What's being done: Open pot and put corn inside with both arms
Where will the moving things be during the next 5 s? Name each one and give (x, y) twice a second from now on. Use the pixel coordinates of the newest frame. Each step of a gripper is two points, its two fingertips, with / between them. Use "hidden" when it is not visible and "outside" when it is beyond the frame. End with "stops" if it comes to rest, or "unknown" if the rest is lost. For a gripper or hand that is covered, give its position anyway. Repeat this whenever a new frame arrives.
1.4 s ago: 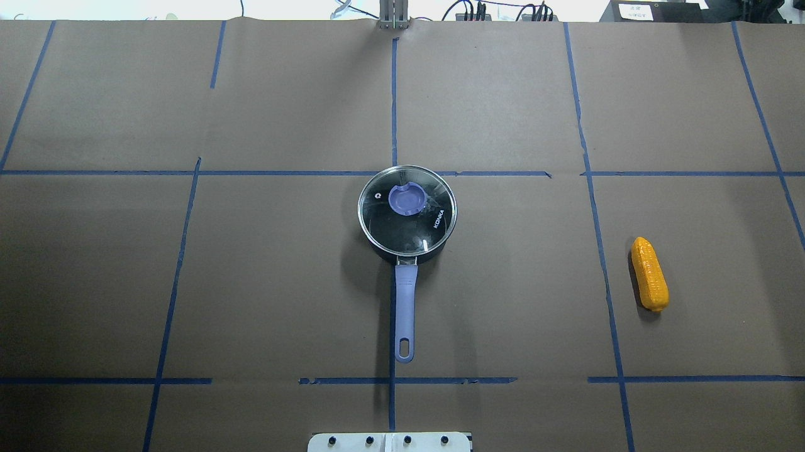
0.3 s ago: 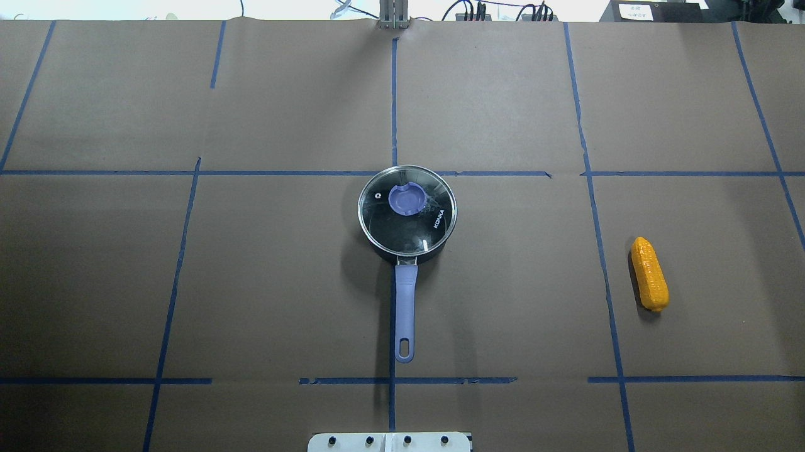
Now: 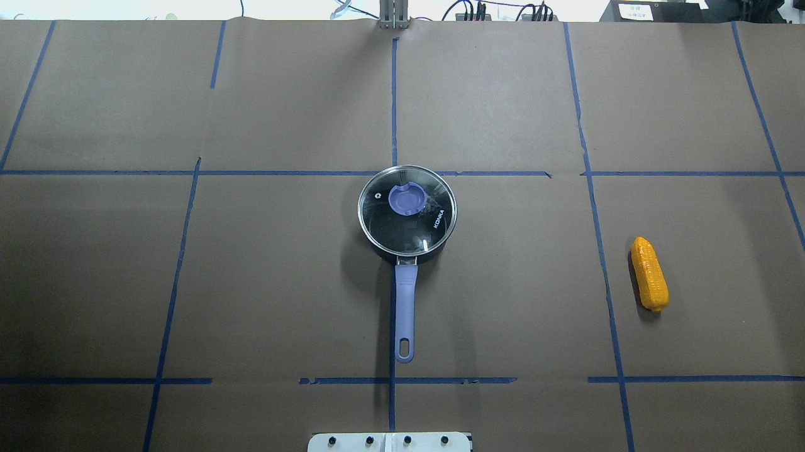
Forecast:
glass lid with purple knob: (406, 210) (406, 210) (406, 210) (406, 210) (406, 210) (406, 210) (406, 210) (406, 210) (406, 210) (406, 210) (385, 205)
robot's left gripper: outside outside outside/(45, 133) (138, 155)/(199, 163) (273, 175)/(332, 177) (345, 178)/(403, 176) (372, 190)/(425, 187) (376, 192)/(428, 189) (380, 197)/(431, 194) (383, 206)/(432, 203) (390, 205)/(426, 203)

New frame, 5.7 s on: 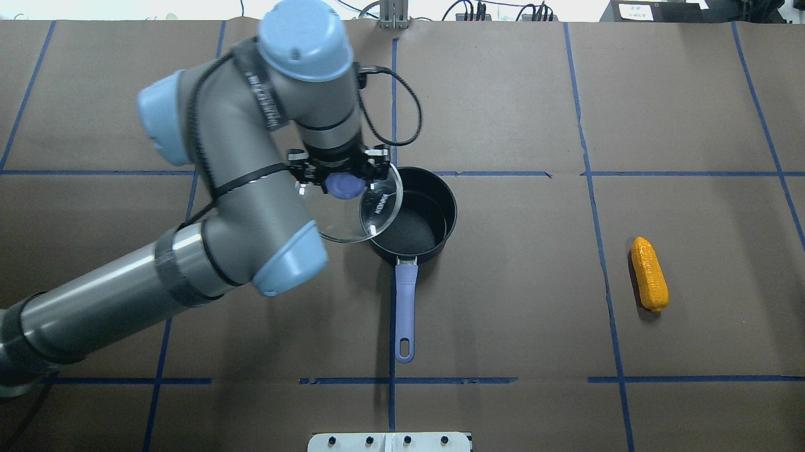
glass lid with purple knob: (348, 197) (267, 201) (254, 208) (255, 221) (250, 227) stops
robot's left gripper: (327, 189)/(365, 188) (242, 193)/(280, 195) (240, 209)/(274, 208) (237, 218)/(271, 216) (231, 223)/(264, 221) (227, 223)/(263, 222) (220, 218)/(268, 216) (207, 207)/(258, 204) (198, 197)/(250, 192) (196, 192)/(248, 187) (190, 190)/(244, 185)
robot's right gripper: outside outside outside outside (741, 157)/(788, 166) (713, 169)/(760, 177) (677, 192)/(724, 197) (631, 228)/(677, 233) (629, 262)/(676, 264) (628, 274)/(673, 276) (637, 276)/(656, 277)

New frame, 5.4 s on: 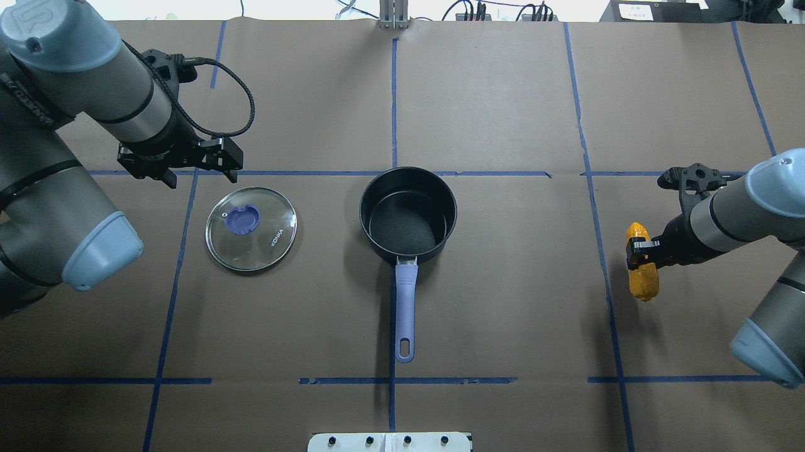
yellow corn cob: (642, 261) (571, 239) (501, 218) (447, 201) (419, 217) (413, 220) stops
robot's left gripper: (176, 182)/(232, 178) (129, 166)/(186, 168) (50, 148)/(107, 157) outside/(12, 147) outside outside outside outside outside outside outside
robot's right gripper: (630, 262)/(649, 263) (586, 216)/(607, 217) (488, 184)/(510, 189) (422, 205)/(443, 210) (410, 211)/(430, 216) (407, 211)/(427, 216) (394, 204)/(437, 215) (415, 186)/(466, 197) (489, 158)/(541, 166) (603, 129)/(654, 131) (735, 130)/(785, 128)

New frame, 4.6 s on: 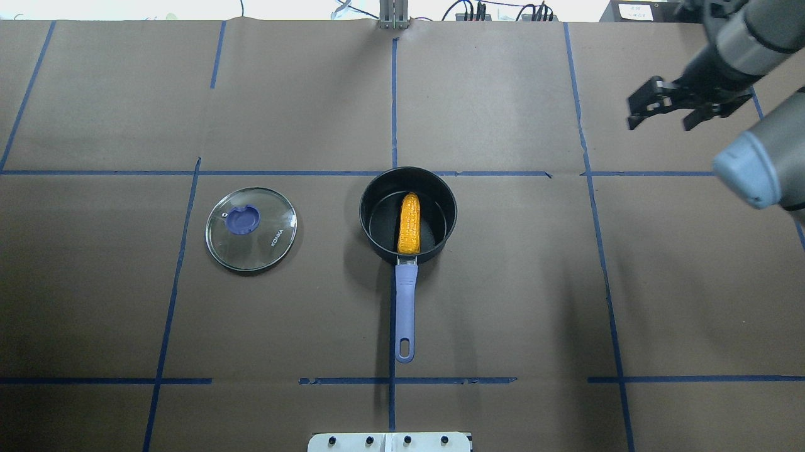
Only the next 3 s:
robot's right gripper: (625, 127)/(676, 128) (759, 132)/outside outside outside outside stops

